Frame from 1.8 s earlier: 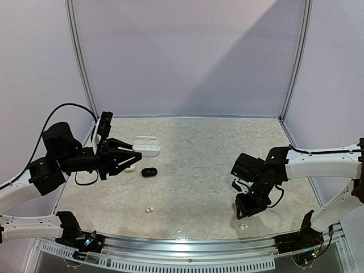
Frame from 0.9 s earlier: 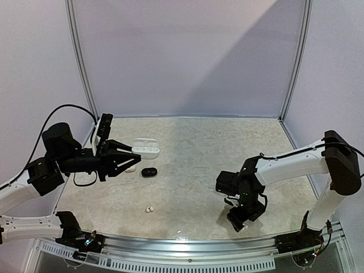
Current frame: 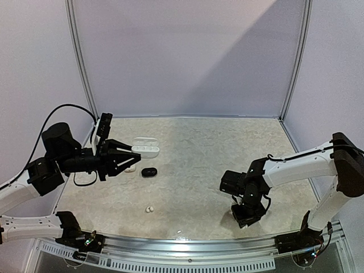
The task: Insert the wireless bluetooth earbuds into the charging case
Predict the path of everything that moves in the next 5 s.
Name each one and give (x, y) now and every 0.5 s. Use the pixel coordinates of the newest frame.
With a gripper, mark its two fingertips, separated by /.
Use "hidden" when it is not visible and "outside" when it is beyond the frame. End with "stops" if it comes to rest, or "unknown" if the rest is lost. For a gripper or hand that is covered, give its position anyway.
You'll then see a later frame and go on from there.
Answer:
white earbud: (245, 225) hidden (223, 201) stops
robot's right gripper: (240, 227)/(246, 225) (224, 202)/(229, 202) (214, 199)/(227, 200) (203, 178)/(226, 174) (219, 189)/(223, 172) (227, 200)/(227, 189) (226, 202)/(225, 192) (223, 198)/(223, 190) (223, 199)/(224, 192) (224, 204)/(223, 198) (224, 206)/(224, 203)

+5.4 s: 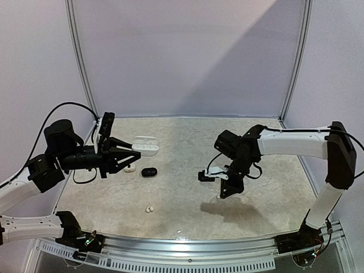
white charging case: (145, 146) (148, 158) (147, 162) stops
white earbud: (220, 196) (185, 159) (152, 161) (149, 162) (143, 160) (141, 158) (140, 159) stops
robot's left gripper: (139, 149)/(140, 154) (142, 161)/(142, 168) stops
robot's right gripper: (222, 197)/(222, 196) (188, 160)/(188, 158) (154, 161)/(154, 159) (155, 163)/(155, 161) (145, 161)/(146, 159) (144, 160)/(145, 158) (142, 162)/(143, 157) (141, 166)/(142, 156) (140, 161)/(141, 154) (140, 160)/(140, 156) (140, 162)/(140, 160)

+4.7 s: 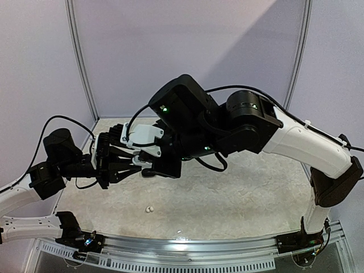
white charging case: (146, 159) (147, 163) (148, 164) (148, 162) (147, 159) (148, 162) (148, 163) (146, 162) (143, 163) (141, 164) (140, 167)
white earbud: (138, 159) (139, 163) (140, 163) (140, 162) (140, 159) (142, 162) (142, 165) (139, 164) (137, 166) (134, 167) (134, 169)
robot's left gripper: (141, 160)/(141, 168) (142, 163)/(142, 171) (142, 165)/(142, 173) (142, 163)/(142, 170) (142, 161)/(142, 168) (143, 165)/(143, 172) (144, 163)/(143, 171) (141, 163)/(140, 171) (137, 162)/(137, 171) (137, 163)/(136, 173) (136, 165)/(136, 174)
robot's right gripper: (140, 160)/(140, 157) (141, 165)/(141, 163) (141, 167)/(141, 165) (140, 165)/(141, 160) (140, 158)/(141, 151) (151, 156)/(154, 148) (158, 165)/(160, 156) (165, 164)/(167, 154) (164, 161)/(166, 152) (169, 153)/(172, 144) (168, 151)/(172, 143)

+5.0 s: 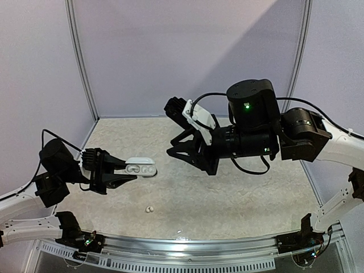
white charging case: (140, 167) (145, 155) (144, 154) (144, 155) (146, 158) (147, 160) (148, 163) (149, 163) (149, 163) (150, 165) (150, 167)
white earbud: (134, 169) (138, 155) (137, 155) (137, 156) (139, 159) (140, 161) (141, 163) (142, 164) (142, 164) (143, 166) (143, 167)
robot's left gripper: (136, 165)/(136, 174) (139, 155)/(140, 163) (139, 155)/(138, 161) (141, 158)/(140, 165) (141, 160)/(141, 167) (142, 162)/(141, 169) (143, 163)/(142, 170) (143, 163)/(143, 170) (144, 165)/(144, 171) stops
robot's right gripper: (168, 151)/(172, 143) (145, 140)/(149, 132) (137, 167)/(140, 160) (142, 158)/(145, 152) (141, 161)/(142, 156) (141, 159)/(141, 158) (142, 160)/(143, 160) (142, 161)/(142, 161) (143, 163)/(143, 163) (143, 167)/(143, 167) (143, 168)/(143, 167)

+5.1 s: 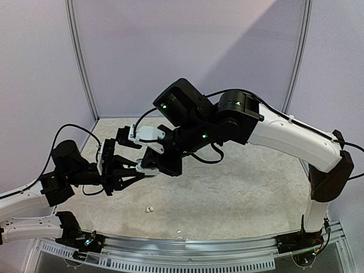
white charging case: (150, 167) (149, 166) (148, 165) (146, 161) (144, 154) (130, 134) (120, 131) (115, 137) (118, 159) (120, 178) (121, 178)
white earbud: (143, 167) (142, 166) (142, 165) (140, 161) (137, 155) (124, 135) (115, 132) (109, 139) (111, 161) (113, 180) (114, 179)
robot's left gripper: (144, 167)/(144, 174) (144, 167)/(144, 174) (143, 166)/(143, 173) (141, 163)/(141, 169) (138, 157)/(139, 163) (126, 140)/(128, 143) (112, 132)/(114, 134) (112, 142)/(113, 147) (113, 161)/(112, 168) (117, 179)/(115, 187) (117, 181)/(115, 190)
robot's right gripper: (143, 168)/(143, 168) (143, 169)/(143, 167) (142, 168)/(142, 164) (142, 166)/(143, 160) (144, 164)/(145, 155) (153, 137)/(163, 122) (144, 185)/(150, 179) (146, 202)/(152, 196) (148, 204)/(153, 199) stops

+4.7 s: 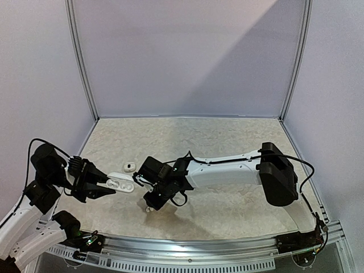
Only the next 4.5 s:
white charging case: (121, 183) (121, 174) (122, 163) (120, 172) (121, 171) (126, 163) (127, 169) (130, 169) stops
white earbud: (114, 184) (114, 175) (115, 165) (113, 174) (115, 173) (120, 164) (120, 170) (123, 170) (125, 168) (126, 168)
robot's left gripper: (117, 182)/(115, 190) (118, 175)/(116, 183) (118, 164)/(117, 172) (116, 172)/(115, 181) (117, 171)/(116, 179) (123, 163)/(123, 170) (124, 168)/(123, 176) (126, 169)/(125, 176) stops
robot's right gripper: (149, 205)/(154, 199) (149, 206)/(154, 201) (149, 206)/(153, 202) (148, 206)/(153, 202) (149, 204)/(154, 200) (165, 149)/(171, 145) (158, 150)/(163, 142) (141, 151)/(145, 144) (124, 172)/(126, 166) (125, 171)/(127, 165)

